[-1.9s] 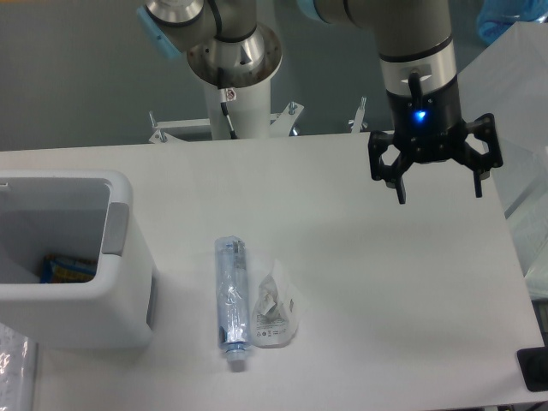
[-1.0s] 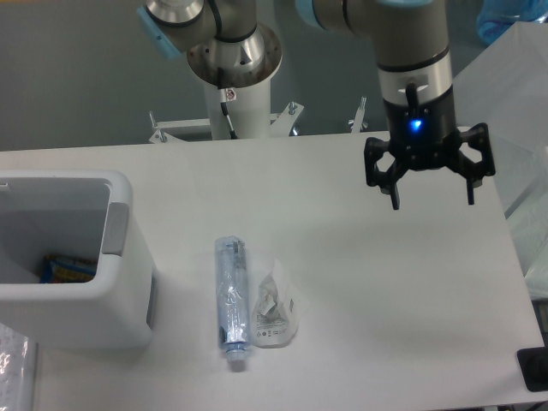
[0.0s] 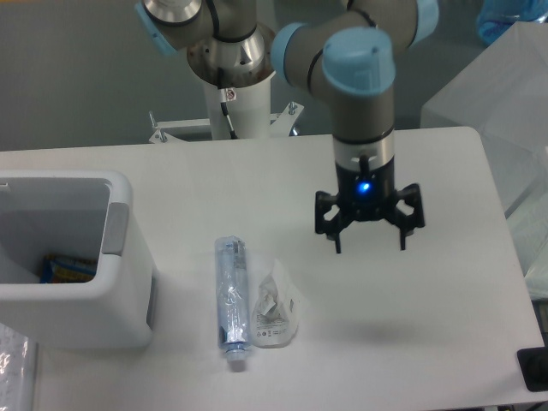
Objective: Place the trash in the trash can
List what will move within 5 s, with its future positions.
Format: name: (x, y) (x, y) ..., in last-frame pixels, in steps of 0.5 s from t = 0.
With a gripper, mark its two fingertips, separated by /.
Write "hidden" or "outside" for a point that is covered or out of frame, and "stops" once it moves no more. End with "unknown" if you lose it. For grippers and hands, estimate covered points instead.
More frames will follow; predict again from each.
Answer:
crumpled clear plastic bag: (276, 310) (276, 310) (276, 310) (276, 310) (276, 313) (276, 318) (289, 329) (297, 351) (262, 350) (196, 324) (100, 290)
gripper: (400, 246)/(342, 249) (359, 263)/(308, 265) (335, 278)/(286, 277) (313, 289)/(266, 287) (305, 296)/(266, 294) (288, 297)/(283, 297) (297, 304)/(296, 304) (309, 325)/(307, 324) (306, 343)/(304, 344) (276, 301)/(273, 302) (129, 265)/(126, 264)

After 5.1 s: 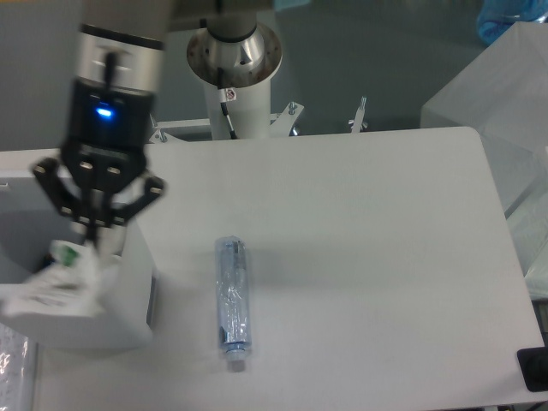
crumpled clear plastic bag: (65, 279) (21, 231) (16, 235) (51, 266) (86, 260) stops
gripper: (91, 255)/(88, 255) (8, 220)/(5, 218) (8, 225)/(4, 223) (35, 228)/outside (129, 234)/(60, 215) (296, 261)/(230, 263) (346, 316)/(286, 324) (352, 335)/(296, 347) (301, 359)/(248, 366) (273, 366)/(223, 371) (265, 365)/(216, 370)

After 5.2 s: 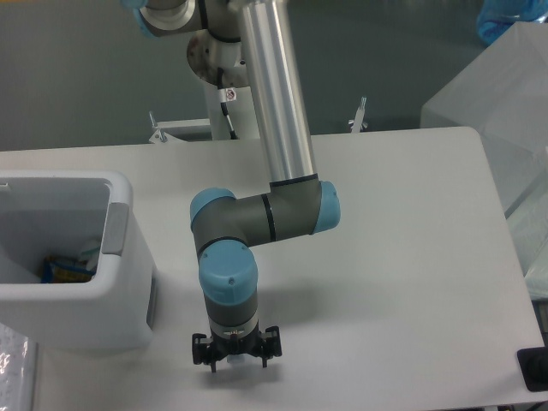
clear plastic water bottle: (233, 298) (233, 298) (234, 298) (235, 298) (235, 298) (246, 306) (257, 313) (277, 334) (261, 326) (192, 283) (117, 265)
gripper: (263, 364)/(215, 368) (259, 360)/(223, 364) (259, 361)/(225, 365) (256, 362)/(231, 365) (255, 362)/(233, 365) (259, 366)/(240, 368) (276, 369)/(258, 372) (334, 398)/(310, 404) (320, 381)/(289, 386) (202, 298)/(163, 299) (43, 270)/(3, 265)

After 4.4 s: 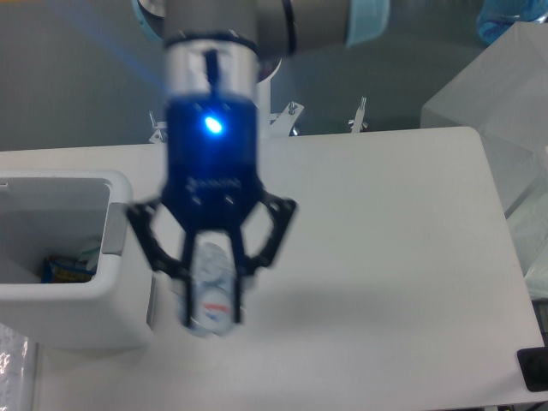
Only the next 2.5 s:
clear plastic water bottle: (209, 287) (133, 269) (58, 251) (70, 250) (84, 251) (84, 251)
gripper: (236, 312)/(199, 314) (76, 274)/(36, 271) outside outside (210, 279)/(119, 279) (389, 308)/(315, 312)

